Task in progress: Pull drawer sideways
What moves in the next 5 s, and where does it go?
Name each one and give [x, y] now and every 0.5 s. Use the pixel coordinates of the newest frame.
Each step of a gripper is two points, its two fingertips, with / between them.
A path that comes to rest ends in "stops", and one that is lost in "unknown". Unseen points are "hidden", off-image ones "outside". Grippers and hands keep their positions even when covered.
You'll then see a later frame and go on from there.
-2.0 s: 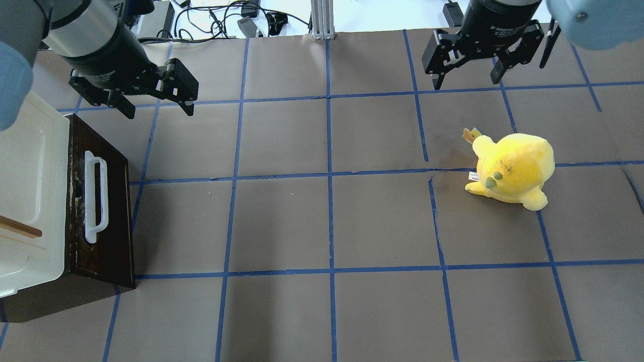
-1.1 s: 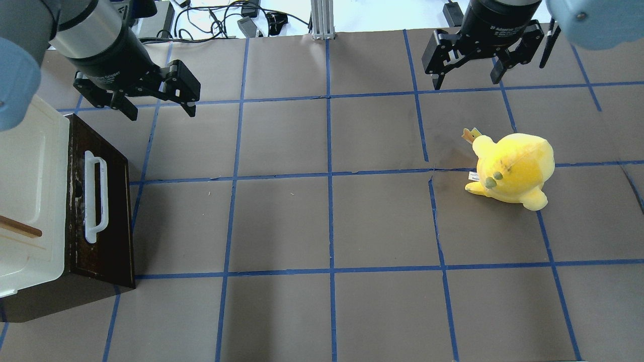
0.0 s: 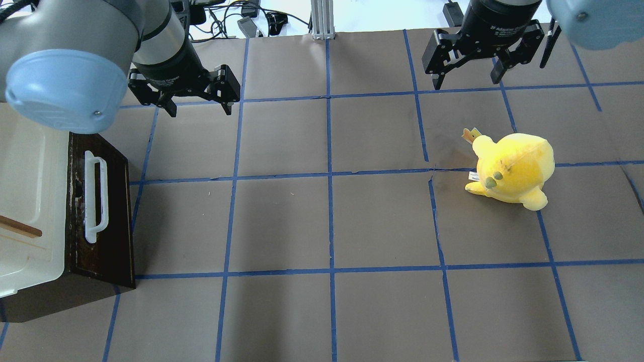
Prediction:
robot's left gripper: [176, 114]/[226, 111] [154, 126]/[205, 126] [128, 145]/[176, 152] [106, 148]/[150, 162] [75, 150]/[116, 171] [87, 147]/[124, 170] [93, 151]/[122, 172] [94, 155]/[122, 177] [94, 162]/[122, 185] [94, 165]/[120, 186] [91, 167]/[116, 188]

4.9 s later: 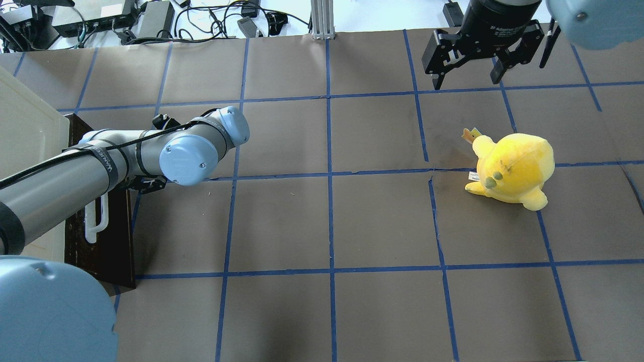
robot's left gripper: [91, 167]/[117, 188] [90, 168]/[116, 189] [85, 172]/[110, 192] [89, 168]/[114, 188] [90, 171]/[115, 190] [86, 172]/[111, 191] [87, 173]/[109, 191] [88, 173]/[110, 191] [89, 175]/[108, 191] [90, 178]/[106, 190] [92, 179]/[103, 188]

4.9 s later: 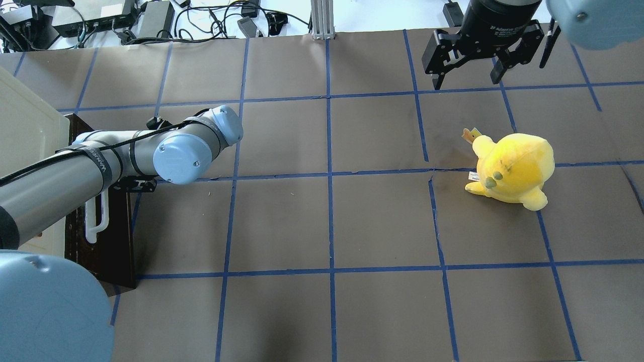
brown wooden drawer with white handle: [58, 208] [59, 208] [61, 207] [66, 205] [66, 205] [70, 204] [76, 201] [82, 202] stops
robot's left gripper: [92, 179]/[103, 188] [94, 177]/[104, 185] [99, 174]/[110, 183] [106, 174]/[115, 181] [106, 174]/[116, 181] [109, 173]/[119, 180] [118, 166]/[127, 173] [130, 165]/[134, 169] [133, 166]/[137, 169] [126, 159]/[152, 181] [122, 168]/[148, 189]

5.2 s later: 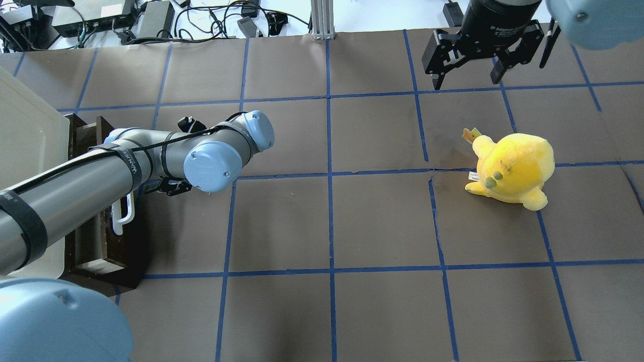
robot's left gripper: [120, 169]/[145, 190] [118, 171]/[143, 189] [118, 173]/[145, 189] [121, 178]/[139, 188] [122, 180]/[136, 188] [120, 180]/[133, 188] [120, 179]/[131, 187] [121, 180]/[129, 185] [121, 176]/[130, 181] [124, 176]/[132, 181] [127, 180]/[135, 185]

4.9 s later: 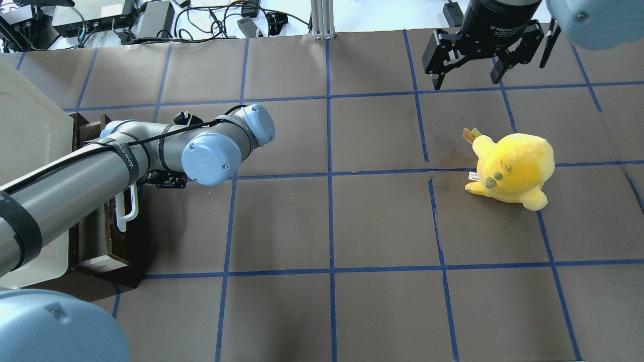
brown wooden drawer with white handle: [86, 199] [88, 200] [92, 198] [97, 196] [101, 194] [104, 196] stops
robot's left gripper: [127, 179]/[135, 184] [129, 181]/[137, 186] [133, 177]/[141, 182] [139, 174]/[147, 179] [143, 171]/[151, 176] [147, 175]/[155, 180] [150, 174]/[157, 179] [143, 167]/[165, 181] [155, 153]/[195, 171] [178, 147]/[226, 154] [171, 122]/[223, 124]

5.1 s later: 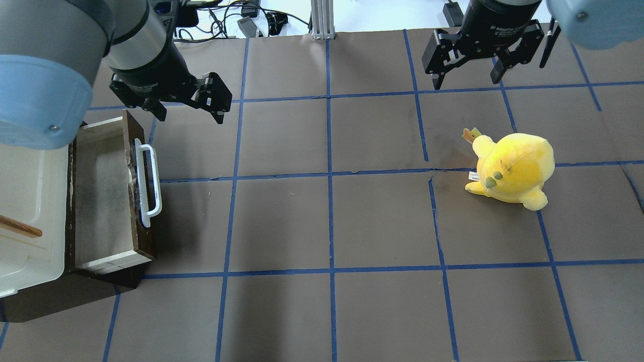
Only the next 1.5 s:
robot's left gripper: [169, 119]/[221, 121] [148, 112]/[200, 112] [148, 116]/[200, 117] [150, 117]/[203, 117]

